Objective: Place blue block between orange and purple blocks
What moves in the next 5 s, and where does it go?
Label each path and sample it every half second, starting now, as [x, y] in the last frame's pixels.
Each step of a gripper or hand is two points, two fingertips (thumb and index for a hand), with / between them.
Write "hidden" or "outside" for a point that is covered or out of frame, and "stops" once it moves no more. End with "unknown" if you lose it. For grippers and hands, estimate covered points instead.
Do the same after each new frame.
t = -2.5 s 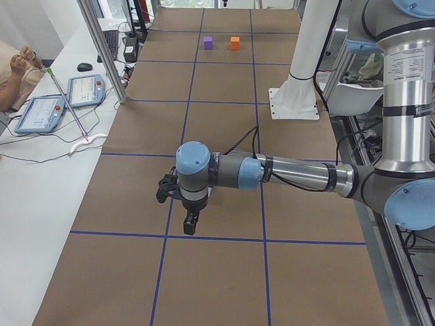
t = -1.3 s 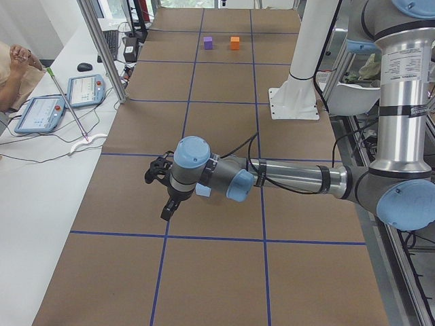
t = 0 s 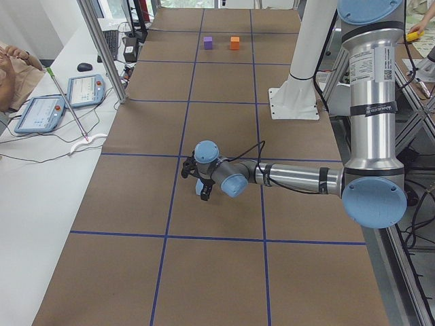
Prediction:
light blue block: [203, 189] [203, 189] [203, 189] [203, 176] [204, 147] [204, 119] [209, 100] [212, 98] stops
human hand on the right: [10, 52]/[5, 50] [4, 29]/[1, 24] outside outside outside outside outside outside outside outside outside
robot's left gripper: [207, 197]/[214, 180] [204, 193]/[210, 176] [203, 195]/[209, 179] [203, 195]/[207, 184] [196, 172]/[200, 163] [205, 127]/[206, 119] [212, 105]/[212, 99] [215, 103]/[215, 95] [207, 100]/[211, 90] [187, 114]/[195, 102] [168, 147]/[179, 133]
robot's right gripper: [223, 8]/[222, 3] [223, 8]/[222, 3] [223, 8]/[222, 3] [224, 8]/[222, 3] [224, 8]/[222, 3] [223, 8]/[222, 3] [223, 8]/[222, 3] [222, 8]/[220, 2] [220, 7]/[217, 1] [217, 9]/[214, 4] [214, 17]/[212, 13]

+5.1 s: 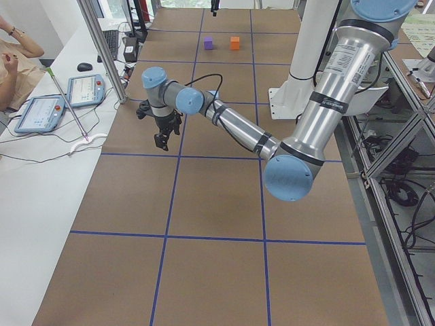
light blue block: [213, 98] [213, 98] [213, 98] [213, 98] [213, 98] [213, 98] [212, 95] [208, 82] [212, 62] [216, 42] [218, 35]
human hand on the left: [9, 56]/[3, 55] [8, 56]/[2, 55] [8, 56]/[2, 55] [8, 56]/[2, 55] [8, 56]/[2, 55] [8, 55]/[2, 54] [8, 54]/[2, 49] [11, 55]/[4, 49] [15, 56]/[13, 53] [20, 57]/[22, 57] [22, 58]/[26, 58]
human hand on the right: outside outside outside outside outside [10, 39]/[6, 34] [12, 49]/[8, 46] [13, 52]/[9, 49] [15, 51]/[11, 47] [17, 49]/[13, 44] [19, 50]/[15, 45]
robot's left gripper: [167, 152]/[178, 137] [172, 196]/[184, 178] [190, 237]/[200, 214] [201, 247]/[209, 222] [201, 247]/[210, 222] [202, 247]/[210, 222] [202, 247]/[210, 222] [204, 250]/[212, 225] stops
robot's right gripper: [214, 19]/[211, 15] [212, 46]/[212, 41] [216, 74]/[217, 66] [214, 92]/[215, 83] [213, 99]/[214, 90] [212, 104]/[213, 95] [212, 104]/[212, 98] [205, 84]/[206, 79] [206, 56]/[206, 51] [214, 43]/[214, 39] [219, 39]/[219, 35]

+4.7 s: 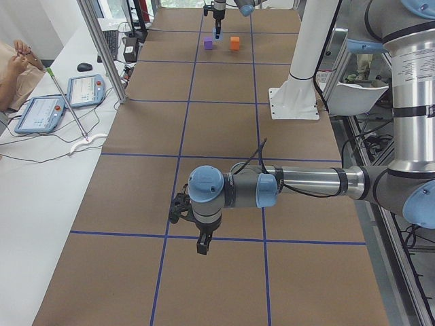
light blue block: [217, 34] [219, 35] [220, 40] stops
human hand on the right: [18, 49]/[14, 43] [19, 51]/[16, 46] [21, 52]/[18, 47] [22, 52]/[19, 47] [22, 53]/[19, 49] [22, 53]/[18, 49] [22, 52]/[19, 47] [23, 50]/[19, 44] [22, 51]/[17, 49] stops
robot's right gripper: [217, 40]/[217, 36] [218, 41]/[218, 37] [218, 44]/[218, 40] [220, 47]/[220, 43] [220, 47]/[220, 41] [216, 33]/[215, 27] [217, 11]/[216, 5] [217, 5]/outside stops

